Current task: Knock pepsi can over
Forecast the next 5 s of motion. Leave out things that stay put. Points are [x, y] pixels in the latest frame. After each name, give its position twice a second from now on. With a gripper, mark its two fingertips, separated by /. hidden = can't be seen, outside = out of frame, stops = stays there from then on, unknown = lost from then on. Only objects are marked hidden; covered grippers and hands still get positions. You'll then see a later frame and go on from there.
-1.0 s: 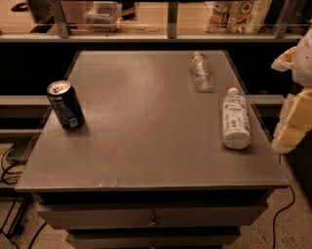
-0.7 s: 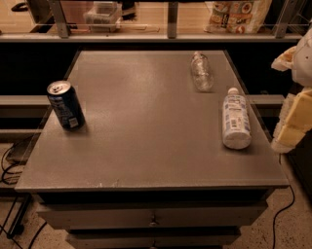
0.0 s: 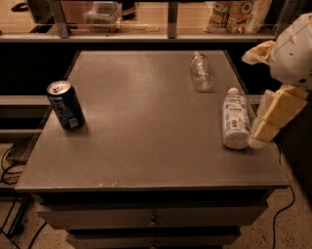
robot gripper: [255, 143]/[245, 58] [225, 138]/[212, 54] [204, 135]/[193, 56] [189, 133]/[180, 58] [155, 129]/[151, 58] [128, 125]/[129, 58] [118, 121]/[119, 59] [104, 121]/[107, 61] [83, 127]/[90, 68] [68, 126]/[74, 73] [58, 123]/[58, 79]

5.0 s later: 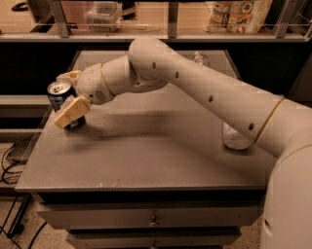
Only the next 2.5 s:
blue Pepsi can: [66, 106] [78, 101] [89, 96] [100, 94] [111, 99] [113, 102]
robot gripper: [58, 123]/[58, 79] [67, 115]/[68, 76] [77, 108]/[77, 74] [87, 106]/[86, 74] [99, 111]/[95, 79] [99, 115]/[94, 85]

